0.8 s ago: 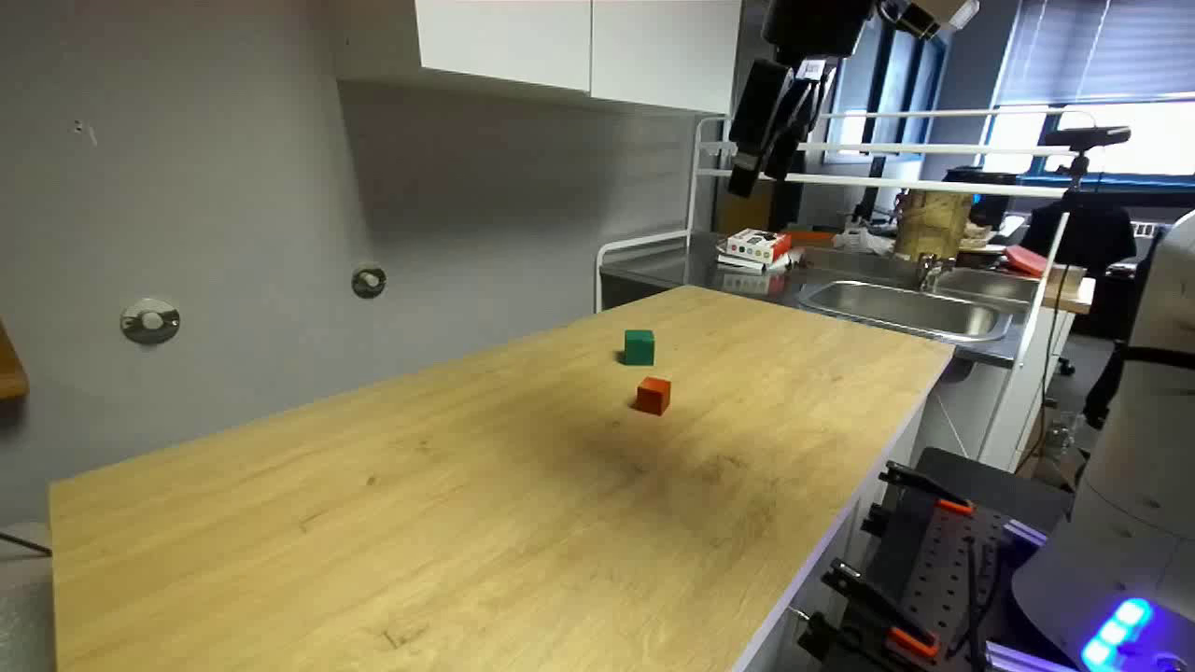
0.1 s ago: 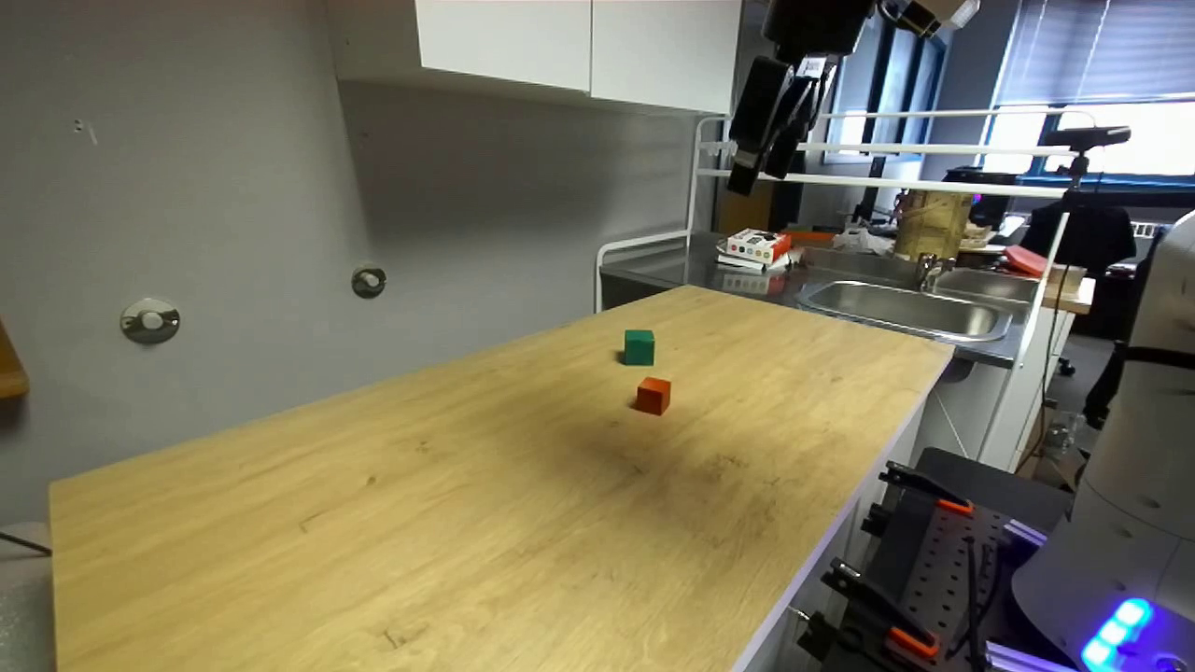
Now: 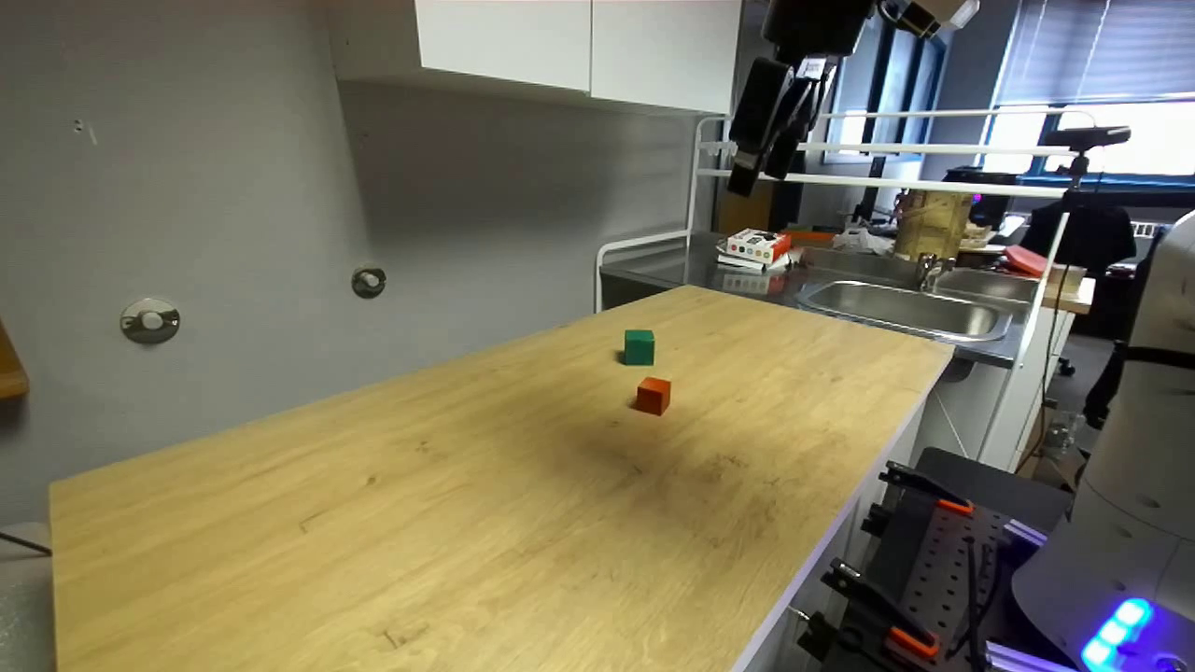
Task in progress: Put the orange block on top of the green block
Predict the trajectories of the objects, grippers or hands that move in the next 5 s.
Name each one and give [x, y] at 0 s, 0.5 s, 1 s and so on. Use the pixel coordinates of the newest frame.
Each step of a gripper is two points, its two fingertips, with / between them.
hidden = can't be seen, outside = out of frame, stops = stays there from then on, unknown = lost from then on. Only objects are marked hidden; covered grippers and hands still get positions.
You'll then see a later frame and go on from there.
orange block: [654, 396] [654, 396] [654, 396] [654, 396] [653, 396] [651, 396] [650, 396] [640, 394] [632, 366] [641, 316] [645, 318]
gripper: [772, 174]/[740, 191] [765, 205]/[728, 219] [723, 259]/[680, 267] [684, 307]/[640, 316] [674, 357]/[625, 362] [678, 384]/[624, 386] [674, 391]/[619, 393] [655, 400]/[628, 401] [643, 370]/[618, 369] [652, 320]/[628, 318] [660, 318]/[637, 316]

